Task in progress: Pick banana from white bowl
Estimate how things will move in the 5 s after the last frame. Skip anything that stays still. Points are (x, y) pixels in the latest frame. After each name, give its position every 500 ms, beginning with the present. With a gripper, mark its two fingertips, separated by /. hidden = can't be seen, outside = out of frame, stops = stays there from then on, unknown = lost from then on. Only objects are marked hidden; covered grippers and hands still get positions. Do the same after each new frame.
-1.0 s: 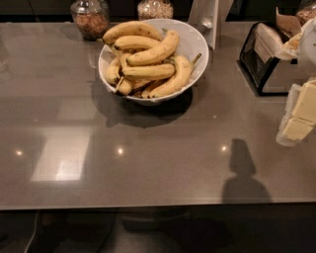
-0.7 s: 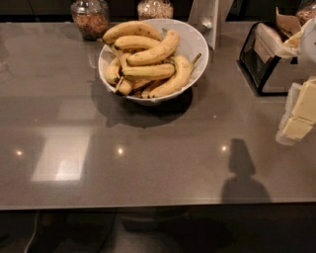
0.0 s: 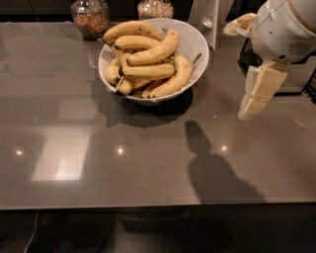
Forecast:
robot gripper: (225, 31)/(244, 117) (185, 17)/(217, 98) (162, 8)/(202, 86) (158, 3)/(196, 75) (140, 1)/(193, 63) (144, 16)/(184, 53) (156, 33)/(174, 47) (154, 33)/(177, 48) (153, 34)/(181, 49) (156, 37)/(180, 51) (158, 38)/(179, 51)

